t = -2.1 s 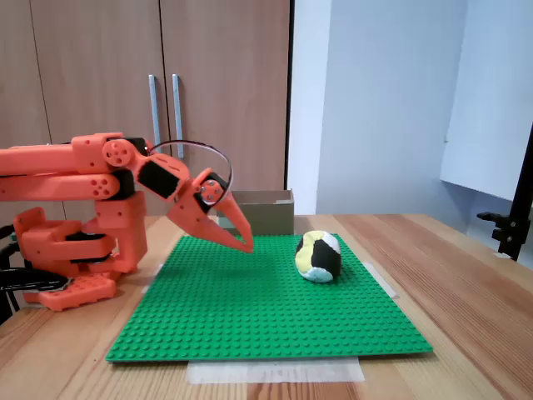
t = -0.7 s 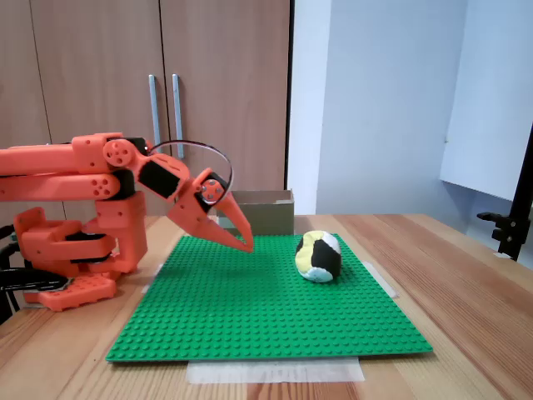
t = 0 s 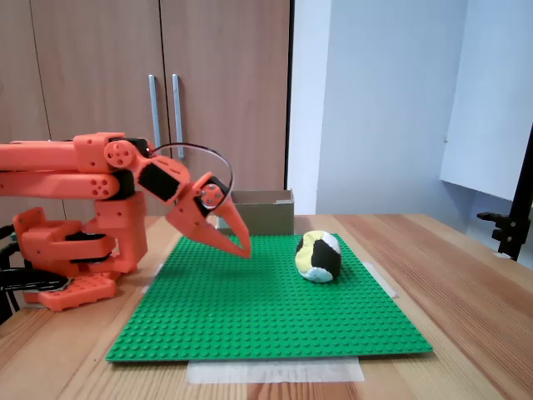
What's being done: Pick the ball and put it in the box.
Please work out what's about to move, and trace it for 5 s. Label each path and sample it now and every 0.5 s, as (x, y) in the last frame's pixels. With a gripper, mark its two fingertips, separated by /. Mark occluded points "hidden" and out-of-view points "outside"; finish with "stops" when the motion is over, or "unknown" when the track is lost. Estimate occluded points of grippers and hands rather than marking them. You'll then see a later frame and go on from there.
gripper: (247, 266)/(247, 266) (254, 248)/(254, 248) (269, 231)/(269, 231) (291, 230)/(291, 230) (314, 235)/(314, 235) (309, 244)/(321, 241) (308, 244)/(342, 237) (306, 257)/(340, 250) (313, 260)/(340, 252) (306, 265)/(326, 260) (307, 262)/(310, 262)

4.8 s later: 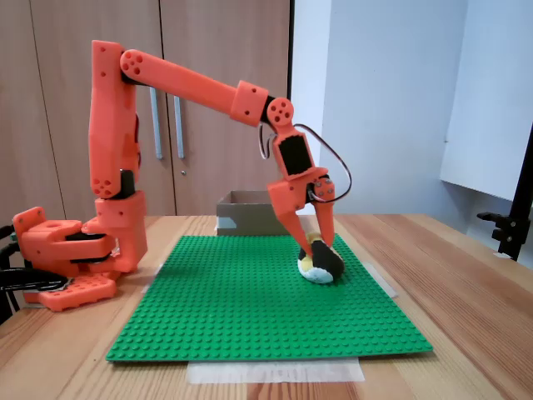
yellow, black and white soft ball: (321, 259) (310, 250) (298, 198) (278, 164) (257, 163) (254, 175) (257, 189) (260, 197) (258, 200) (253, 207) (252, 212)
gripper: (307, 265)/(314, 263) (311, 246)/(313, 245) (309, 182)/(310, 181) (278, 160)/(279, 159) (256, 156)/(257, 155) (253, 168)/(254, 167) (257, 183)/(258, 183) (260, 193)/(261, 192) (256, 193)/(261, 189) (255, 193)/(263, 186) (259, 168)/(259, 168)

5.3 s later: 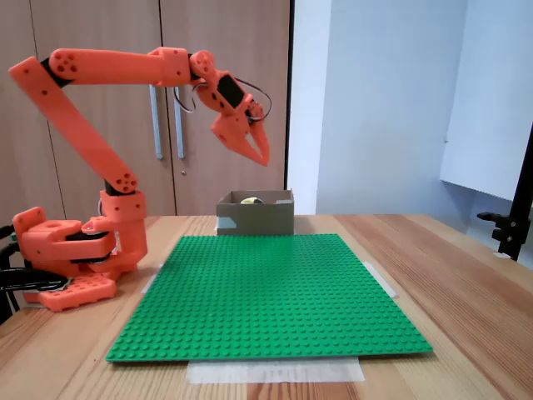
gripper: (268, 162)/(268, 162) (293, 157)/(293, 156) (287, 175)/(287, 175) (271, 209)/(271, 209) (253, 241)/(254, 241) (244, 262)/(244, 262) (237, 276)/(238, 276) (236, 279)/(236, 279) (239, 275)/(239, 275) stops

